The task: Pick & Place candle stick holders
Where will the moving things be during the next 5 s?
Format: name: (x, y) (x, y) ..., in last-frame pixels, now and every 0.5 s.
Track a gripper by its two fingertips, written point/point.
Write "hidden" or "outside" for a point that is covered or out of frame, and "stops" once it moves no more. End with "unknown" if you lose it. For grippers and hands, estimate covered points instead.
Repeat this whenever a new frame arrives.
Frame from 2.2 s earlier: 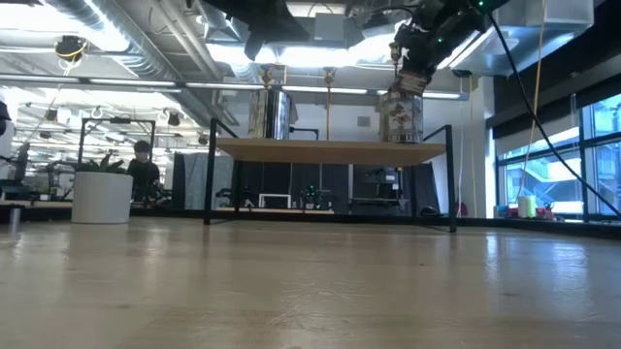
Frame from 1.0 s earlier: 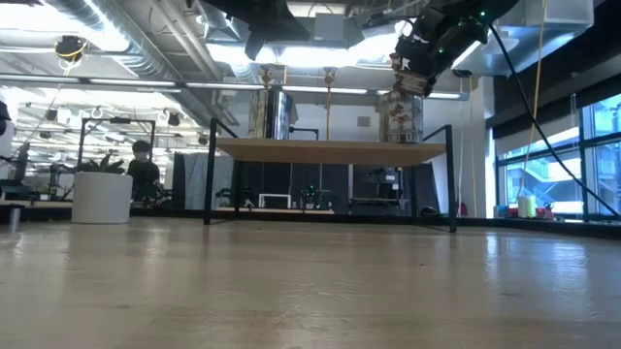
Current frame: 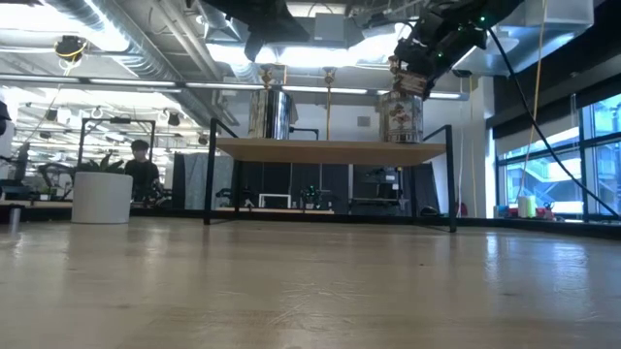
robot's right gripper: (386, 107)/(387, 107) (388, 109)/(388, 109) (389, 109)/(389, 110) (387, 111)/(387, 111) (388, 113)/(389, 113) (389, 113)/(389, 114) (388, 112)/(389, 114) (388, 113)/(390, 115) (386, 111)/(390, 114) (388, 111)/(392, 114) (395, 95)/(399, 99)

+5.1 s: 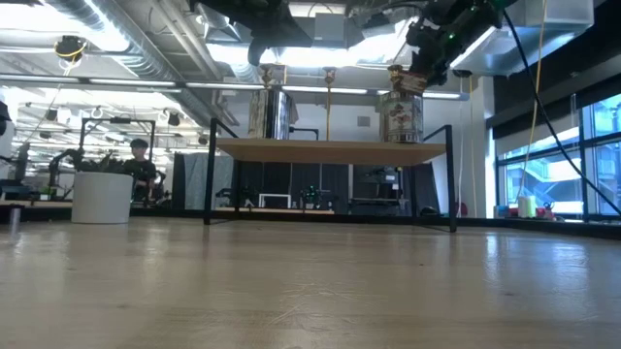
robot's left gripper: (311, 44)/(311, 44) (312, 43)/(312, 43) (315, 35)/(315, 35) (315, 34)/(315, 33) (313, 36)/(313, 36) (319, 48)/(319, 48) (362, 89)/(362, 89) (367, 105)/(367, 105) (368, 97)/(368, 97) (383, 101)/(383, 101) (382, 97)/(382, 97)
robot's right gripper: (397, 92)/(401, 96) (426, 69)/(427, 76) (442, 33)/(438, 47) (435, 54)/(435, 71) (417, 68)/(420, 84) (404, 67)/(407, 84) (425, 82)/(432, 91) (432, 86)/(440, 93) (432, 85)/(440, 92) (432, 85)/(440, 92) (437, 82)/(445, 89)

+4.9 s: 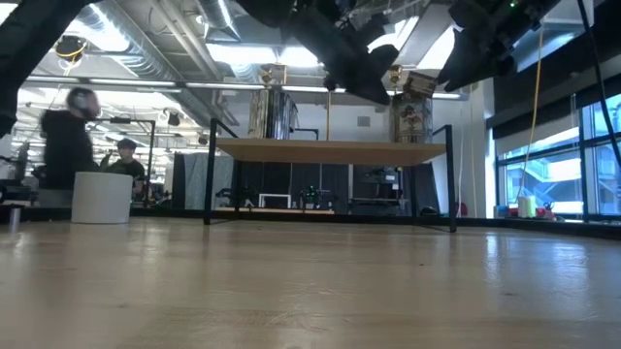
robot's left gripper: (389, 102)/(389, 102) (353, 34)/(353, 34) (316, 29)/(316, 29) (256, 59)/(256, 59) (253, 86)/(253, 86) (262, 106)/(262, 106) (264, 108)/(264, 108) (267, 73)/(267, 73) (264, 80)/(264, 80) (260, 74)/(260, 74) (256, 73)/(256, 73)
robot's right gripper: (436, 84)/(444, 91) (415, 27)/(422, 39) (370, 18)/(378, 30) (332, 1)/(339, 15) (319, 27)/(326, 39) (320, 29)/(327, 39) (315, 31)/(324, 42) (317, 32)/(325, 43) (317, 34)/(325, 44) (321, 41)/(330, 50) (318, 56)/(324, 62)

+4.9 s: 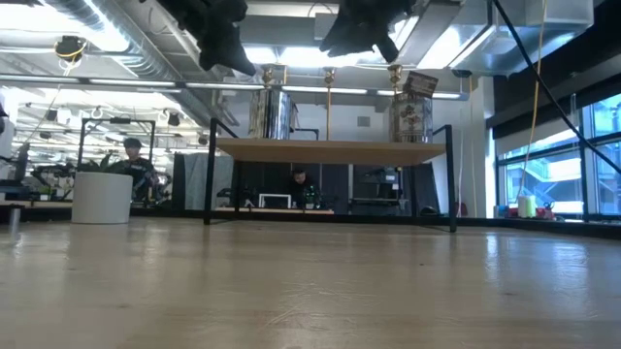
robot's left gripper: (255, 74)/(255, 74) (258, 71)/(258, 71) (258, 72)/(258, 72) (254, 75)/(254, 75) (254, 75)/(254, 75) (252, 77)/(252, 77) (249, 79)/(249, 79) (241, 71)/(241, 71) (238, 71)/(238, 71) (240, 41)/(240, 41) (239, 0)/(239, 0)
robot's right gripper: (322, 51)/(328, 57) outside (302, 67)/(302, 68) (299, 91)/(299, 91) (298, 96)/(298, 96) (293, 101)/(293, 101) (286, 100)/(286, 100) (285, 98)/(285, 98) (283, 102)/(283, 102) (283, 41)/(283, 41) outside

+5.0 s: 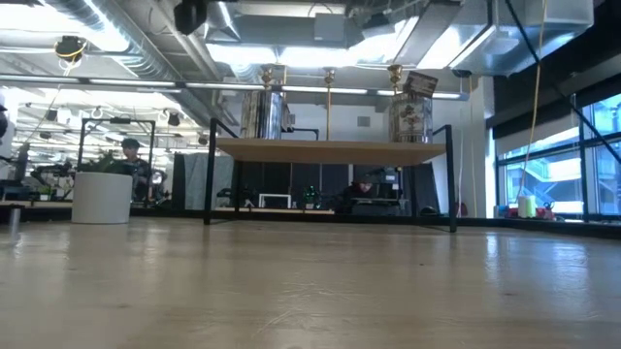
silver candle jar with label and orange tag: hidden hidden hidden hidden hidden (92, 181) (248, 193) (301, 197) stops
robot's left gripper: (239, 0)/(239, 0) outside outside outside outside outside (177, 221)/(177, 221) (250, 168)/(251, 168) (225, 105)/(225, 105) (196, 93)/(196, 93) (199, 76)/(199, 76)

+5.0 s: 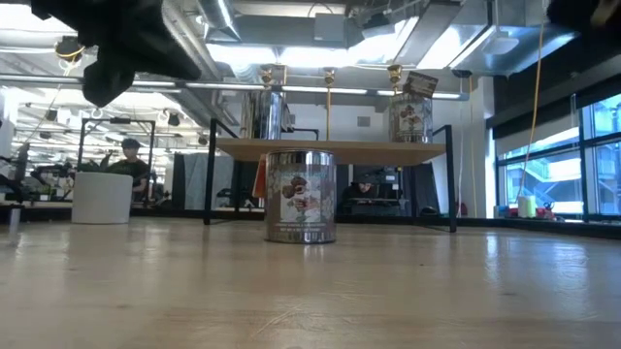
silver candle jar with label and orange tag: (301, 197) (301, 197) (301, 197) (299, 197) (298, 197) (296, 197) (290, 197) (284, 197) stops
robot's left gripper: (199, 76)/(199, 76) (193, 109)/(193, 109) (180, 187)/(180, 187) (233, 187)/(233, 187) (268, 198)/(268, 198) (284, 219)/(284, 219) (287, 216)/(287, 216) (284, 219)/(284, 219) stops
robot's right gripper: outside (400, 73)/(409, 114) (422, 140)/(450, 150) (286, 144)/(334, 176) (286, 189)/(337, 214) (270, 205)/(325, 229) (269, 216)/(324, 236) (263, 212)/(319, 232) (253, 207)/(310, 220) (243, 202)/(299, 215) (240, 199)/(296, 215)

